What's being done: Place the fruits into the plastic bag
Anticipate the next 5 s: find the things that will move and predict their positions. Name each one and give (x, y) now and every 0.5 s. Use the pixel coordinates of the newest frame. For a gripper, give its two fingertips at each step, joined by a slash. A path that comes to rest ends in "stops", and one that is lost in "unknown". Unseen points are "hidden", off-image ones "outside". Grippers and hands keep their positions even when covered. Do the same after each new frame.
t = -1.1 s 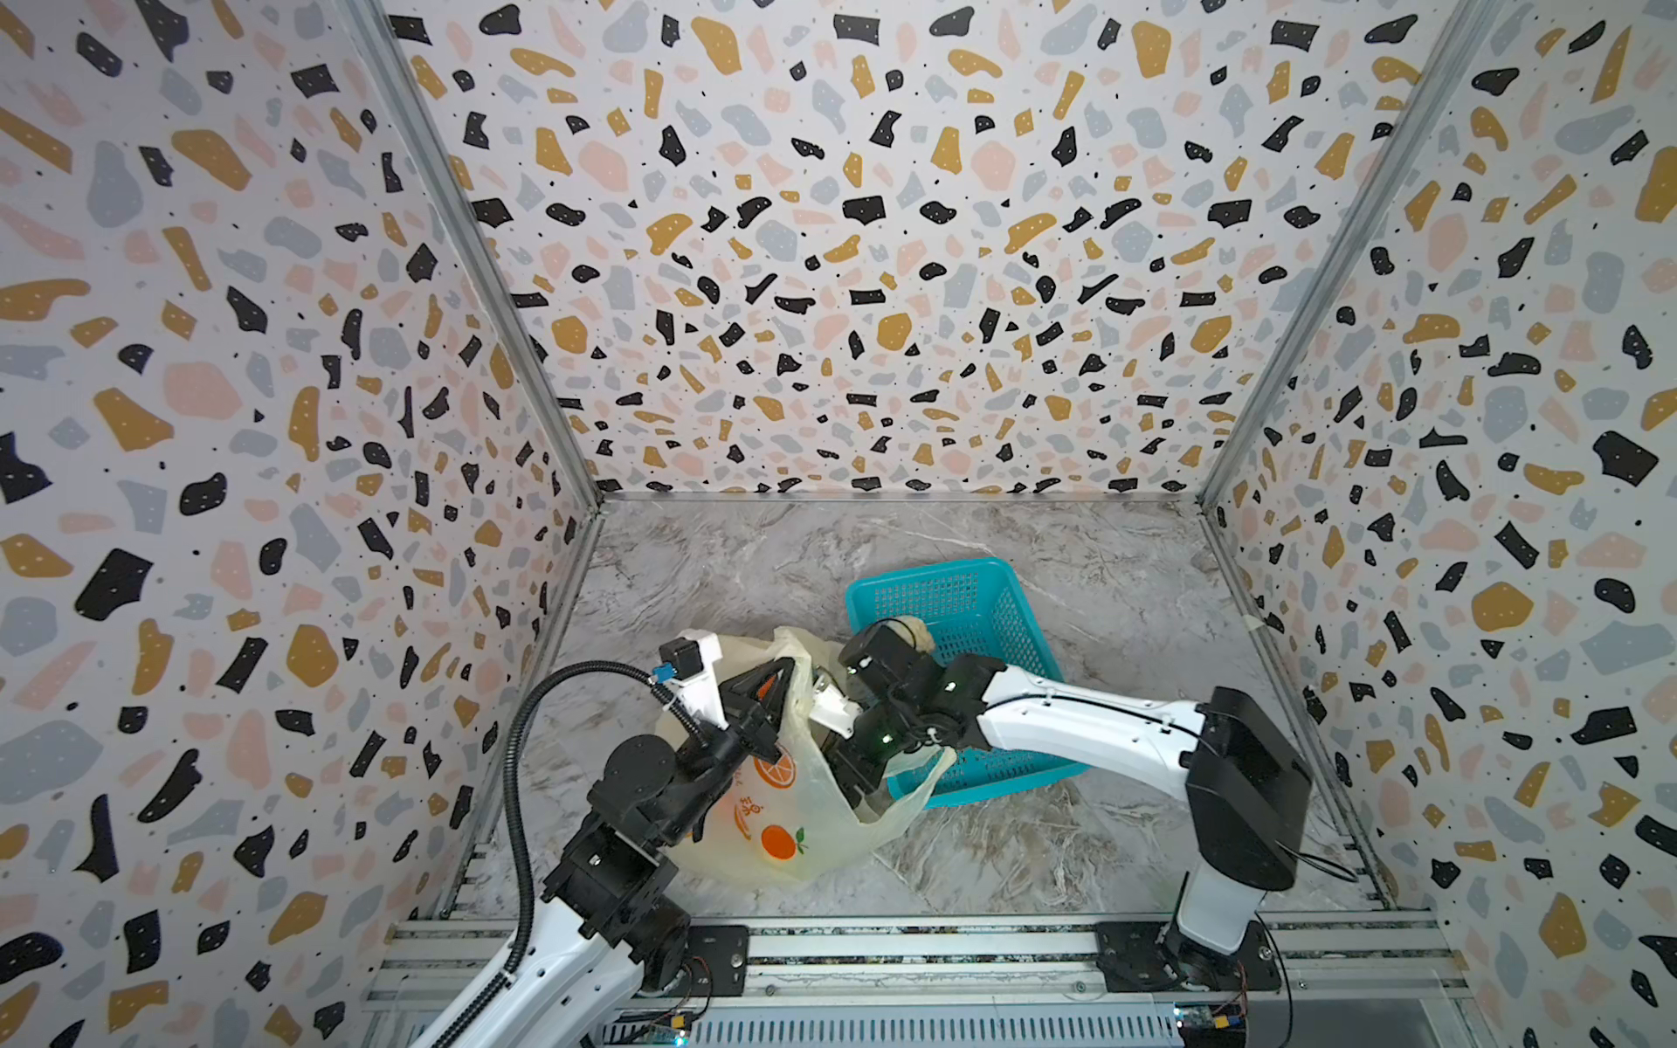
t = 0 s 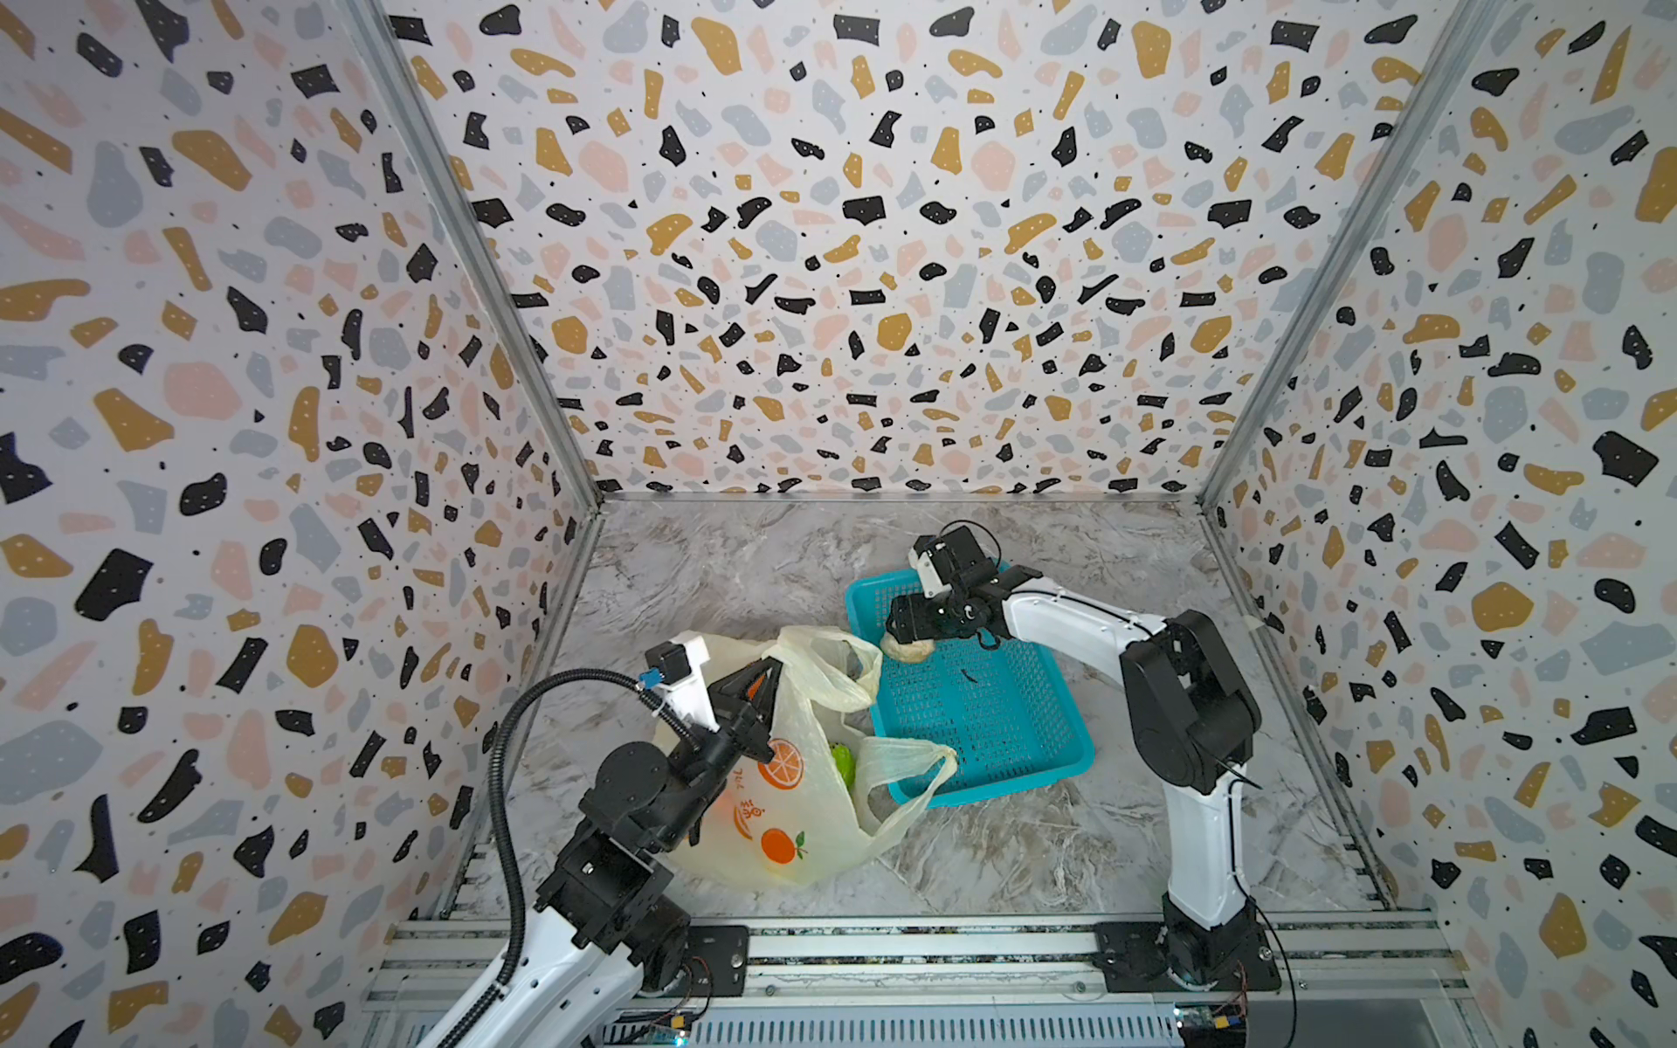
cream plastic bag with orange print: (789, 768) (789, 768) (789, 768) (789, 771) (780, 770) (788, 770) (786, 770) (782, 766) (775, 702) (800, 657) (832, 659)
beige fruit: (909, 642) (924, 657) (904, 696) hidden hidden hidden hidden hidden hidden hidden hidden
left gripper: (776, 658)/(781, 665) (776, 658)/(781, 665) (780, 658)/(785, 665) (779, 658)/(784, 665) (776, 657)/(781, 665) (776, 656)/(781, 663) (773, 657)/(779, 665) (762, 656)/(769, 664) (704, 639)/(712, 646) (717, 599)/(725, 606) (787, 591)/(792, 601)
right gripper: (891, 629)/(909, 650) (903, 639)/(922, 664) (884, 682)/(906, 712) (836, 748)/(859, 774) (820, 787)/(851, 814) (861, 742)/(907, 772) (906, 759)/(932, 784) (890, 732)/(903, 746) (852, 629)/(859, 640) (861, 580)/(868, 590) (888, 585)/(896, 596)

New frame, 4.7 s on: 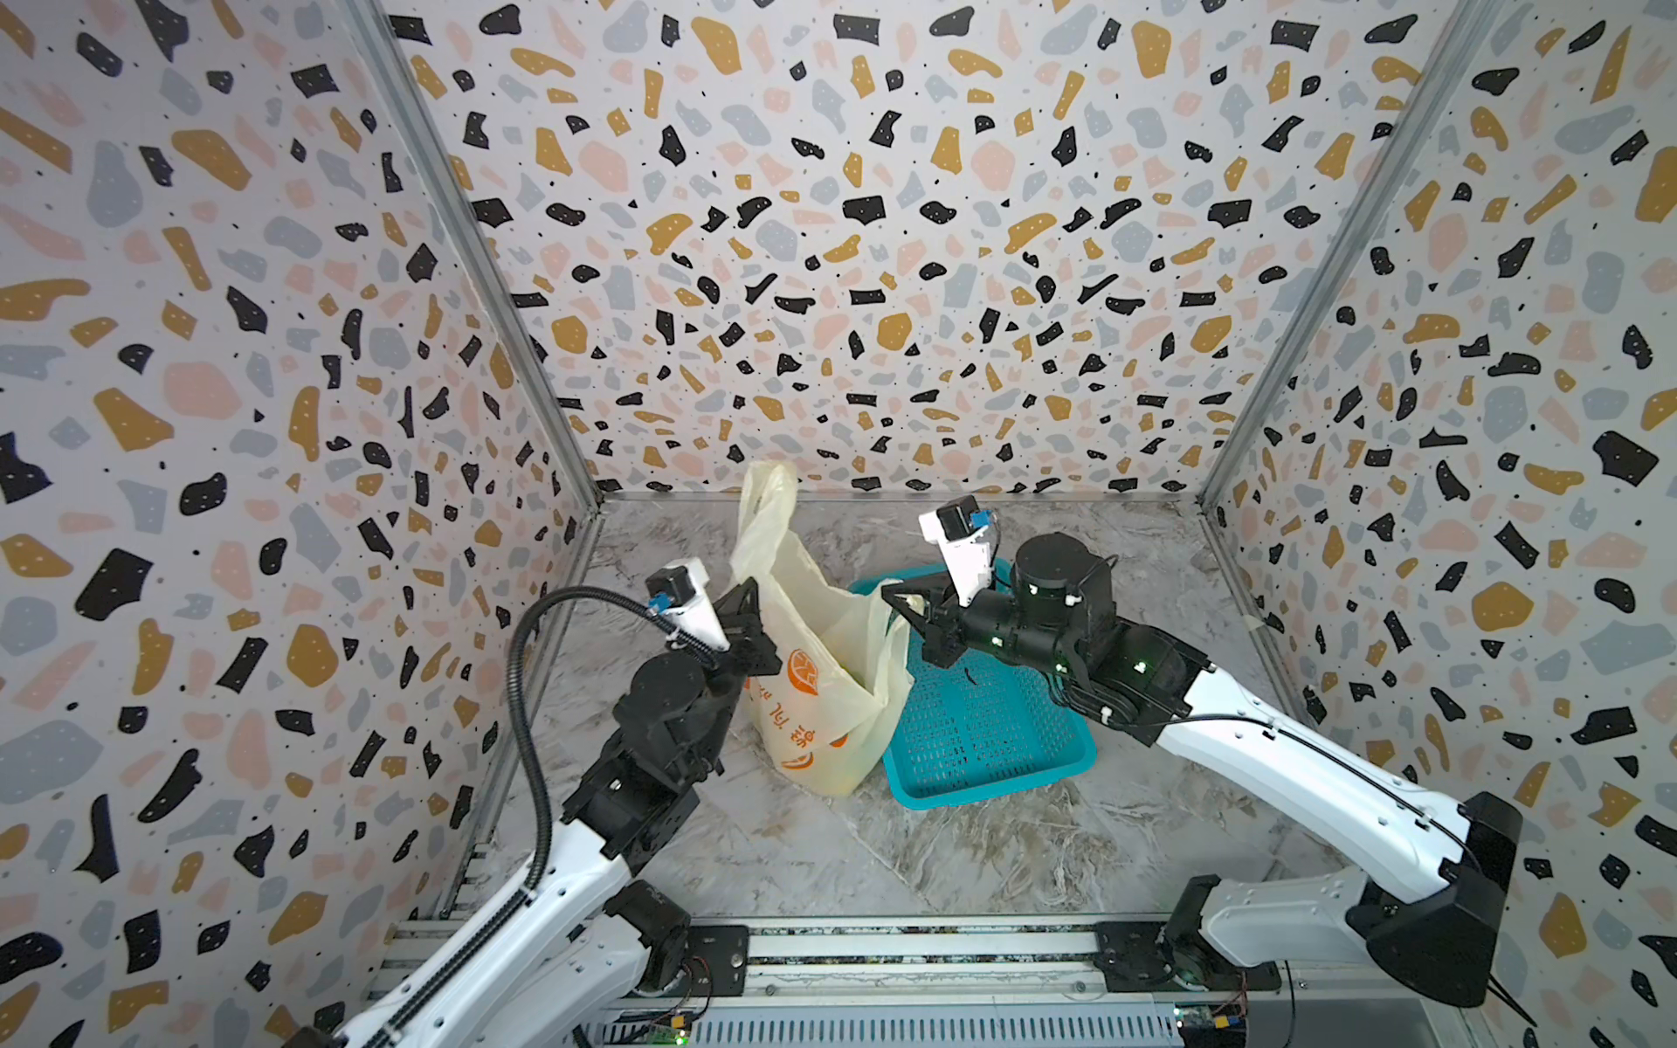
cream plastic bag with orange print: (820, 655) (840, 661) (860, 667) (871, 665) (866, 650) stops
teal plastic basket: (969, 686) (981, 684) (992, 682) (998, 681) stops
left gripper: (749, 579)/(757, 587) (812, 598)/(815, 611) (874, 617)/(872, 635) (895, 607)/(893, 638) (855, 551)/(858, 609) (708, 567)/(740, 613) (637, 629)/(686, 643) (603, 679)/(665, 666) (617, 668)/(694, 651) (624, 665)/(708, 647) (624, 665)/(708, 647)
right gripper: (880, 587)/(888, 597) (892, 584)/(900, 595) (905, 581)/(912, 593) (924, 572)/(935, 591) (955, 554)/(975, 590) (1075, 571)/(1069, 619) (1104, 607)/(1089, 655) (1101, 634)/(1085, 681) (1087, 626)/(1081, 673) (1084, 629)/(1082, 679) (1082, 637)/(1082, 689)

